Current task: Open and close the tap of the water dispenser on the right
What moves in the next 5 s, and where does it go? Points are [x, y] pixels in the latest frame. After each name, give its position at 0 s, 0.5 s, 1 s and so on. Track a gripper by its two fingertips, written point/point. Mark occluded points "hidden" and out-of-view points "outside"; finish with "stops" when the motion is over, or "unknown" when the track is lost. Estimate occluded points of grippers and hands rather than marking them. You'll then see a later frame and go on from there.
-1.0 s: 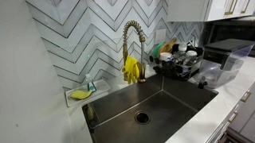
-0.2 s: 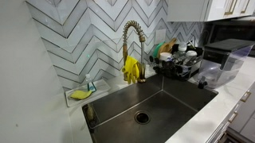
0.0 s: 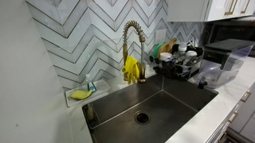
gripper: outside [236, 59]/[216, 61] [226, 57]/[207, 60] [215, 67]/[199, 71] [212, 74]/[199, 80] [211, 75]/[199, 83] [208, 75]/[196, 83] [207, 76]/[194, 83] [204, 76]/[193, 83] [202, 77]/[196, 80] [200, 78]/[196, 80]

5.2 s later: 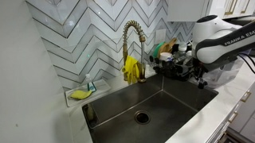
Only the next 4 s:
gripper: [200, 78]/[197, 80] [199, 79]/[196, 80] [200, 78]/[195, 81] [203, 76]/[192, 81] [206, 74]/[193, 80] [210, 70]/[194, 74] [221, 61]/[200, 62] [230, 57]/[207, 56] [229, 58]/[206, 57]

